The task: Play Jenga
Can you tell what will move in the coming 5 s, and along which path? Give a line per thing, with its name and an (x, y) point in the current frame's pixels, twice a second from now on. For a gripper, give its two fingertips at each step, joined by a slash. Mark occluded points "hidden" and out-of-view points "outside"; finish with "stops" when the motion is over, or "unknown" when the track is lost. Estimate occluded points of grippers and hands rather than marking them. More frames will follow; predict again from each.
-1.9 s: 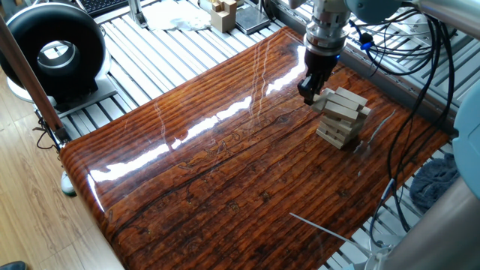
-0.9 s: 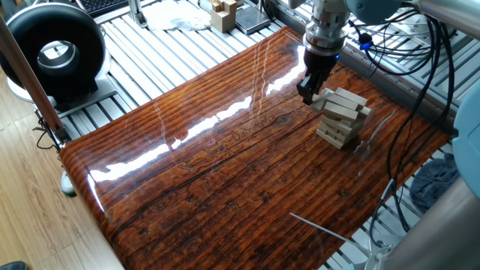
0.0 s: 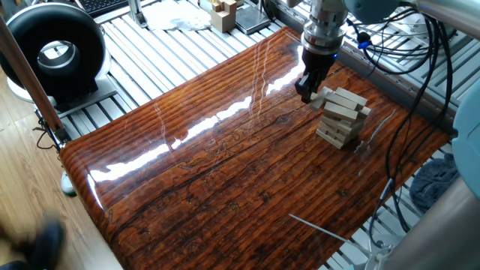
wooden Jenga block: (322, 103) (320, 102) (318, 101) (317, 100) (316, 100) (314, 100) (313, 100) (312, 99) stops
wooden Jenga block: (319, 99) (317, 98) (315, 97) (314, 97) (314, 97) (313, 97) (312, 97) (310, 96) stops
gripper: (307, 101)/(310, 98) (304, 100)/(308, 97) (301, 99)/(305, 95) (300, 98)/(303, 95) (299, 98)/(302, 95) (298, 98)/(301, 95) (297, 97)/(300, 94) (295, 97)/(299, 93) stops

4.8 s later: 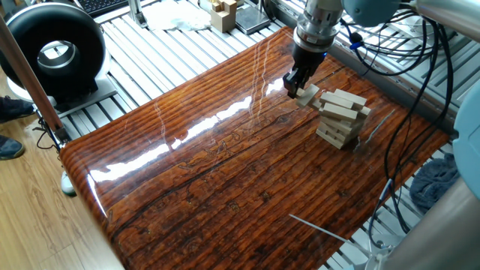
wooden Jenga block: (309, 99) (308, 99) (307, 99) (307, 99) (305, 99) (304, 100) (301, 102) (298, 103) (296, 104) (295, 106) (293, 107)
wooden Jenga block: (307, 96) (307, 96) (307, 96) (307, 96) (306, 98) (304, 99) (302, 100) (298, 101) (296, 102) (295, 104) (294, 106)
wooden Jenga block: (341, 113) (341, 113) (341, 110) (318, 110) (299, 111) (293, 111) stops
wooden Jenga block: (337, 100) (336, 101) (323, 107) stops
wooden Jenga block: (350, 98) (350, 98) (333, 101) (323, 103) (309, 100) (303, 98) stops
gripper: (292, 96)/(296, 92) (291, 95)/(295, 92) (291, 95)/(294, 92) (290, 95)/(294, 92) (289, 96)/(293, 93) (288, 98)/(291, 95) (285, 100)/(289, 97) (281, 100)/(285, 97) (280, 103)/(284, 99) (279, 104)/(282, 101) (277, 106)/(280, 103)

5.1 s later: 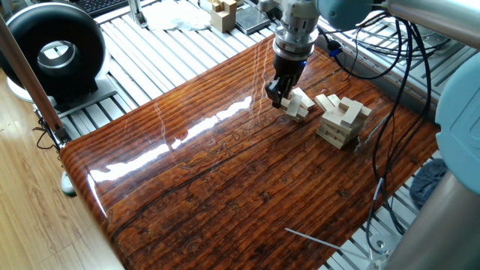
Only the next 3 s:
wooden Jenga block: (293, 107) (290, 109) (287, 111) (286, 112) (285, 115) stops
wooden Jenga block: (294, 106) (291, 108) (287, 110) (286, 110) (282, 121) stops
gripper: (277, 106)/(280, 103) (274, 107)/(277, 105) (272, 109)/(275, 106) (270, 109)/(274, 105) (268, 110)/(277, 103) (271, 106)/(272, 106) (276, 102)/(276, 102)

